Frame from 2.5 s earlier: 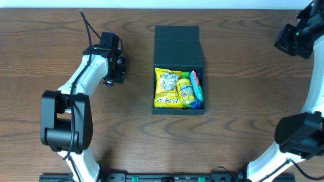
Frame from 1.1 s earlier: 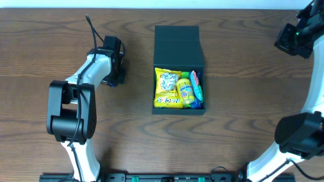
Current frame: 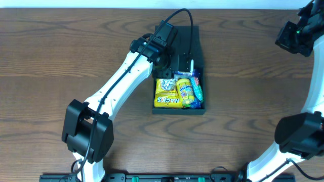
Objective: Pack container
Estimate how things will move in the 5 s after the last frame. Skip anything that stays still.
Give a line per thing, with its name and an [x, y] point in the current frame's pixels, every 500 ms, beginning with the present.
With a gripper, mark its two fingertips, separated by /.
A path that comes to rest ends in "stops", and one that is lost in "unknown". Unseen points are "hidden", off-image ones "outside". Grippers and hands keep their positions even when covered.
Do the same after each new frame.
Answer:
dark green box with hinged lid: [179, 70] [179, 70] [179, 70] [179, 70] [179, 69] [180, 67] [177, 68] [177, 68] [177, 68] [177, 68] [179, 61]
robot's left gripper: [173, 60]/[171, 75] [166, 40]/[173, 57] [156, 34]/[156, 35] [141, 52]/[142, 52] [154, 53]/[154, 53] [156, 44]/[156, 44] [151, 32]/[151, 32] [150, 55]/[150, 55] [152, 53]/[152, 53] [161, 45]/[161, 44] [164, 28]/[164, 28]
robot's right gripper: [281, 43]/[281, 43] [279, 44]/[279, 44] [232, 47]/[232, 47] [209, 61]/[209, 61] [196, 64]/[196, 64] [204, 56]/[204, 56] [214, 41]/[214, 41] [209, 57]/[209, 57] [200, 64]/[200, 64] [195, 52]/[195, 52] [198, 40]/[198, 40]

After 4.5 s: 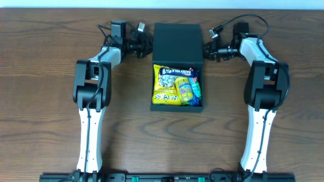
dark green box with hinged lid: [177, 68] [179, 61] [180, 73] [178, 85] [178, 87] [178, 88] [178, 88] [178, 88] [177, 87] stops
robot's left gripper: [161, 45]/[161, 44] [164, 28]/[164, 28] [168, 21]/[168, 22] [171, 22]/[171, 22] [156, 20]/[156, 19] [114, 22]/[114, 22] [158, 46]/[158, 46] [166, 84]/[167, 84] [167, 92]/[168, 92] [167, 92]/[168, 92] [164, 90]/[165, 91]
robot's right gripper: [195, 52]/[195, 52] [198, 40]/[198, 40] [203, 47]/[203, 47] [205, 60]/[205, 60] [207, 55]/[207, 55] [213, 59]/[213, 59] [238, 58]/[238, 58] [222, 108]/[222, 108] [197, 117]/[197, 117] [188, 113]/[188, 113] [191, 109]/[191, 109]

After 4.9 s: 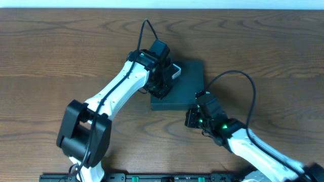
robot's left gripper: [165, 95]/[165, 95] [132, 59]/[154, 71] [131, 59]/[154, 72] [105, 43]/[134, 53] [81, 92]/[108, 93] [82, 110]/[106, 108] stops
robot's right gripper: [188, 115]/[188, 115] [215, 75]/[240, 77] [212, 87]/[238, 89] [210, 91]/[236, 93] [210, 91]/[236, 93] [210, 91]/[236, 93] [210, 91]/[236, 93] [210, 91]/[236, 93] [220, 108]/[248, 107] [220, 117]/[246, 115] [220, 116]/[246, 115]

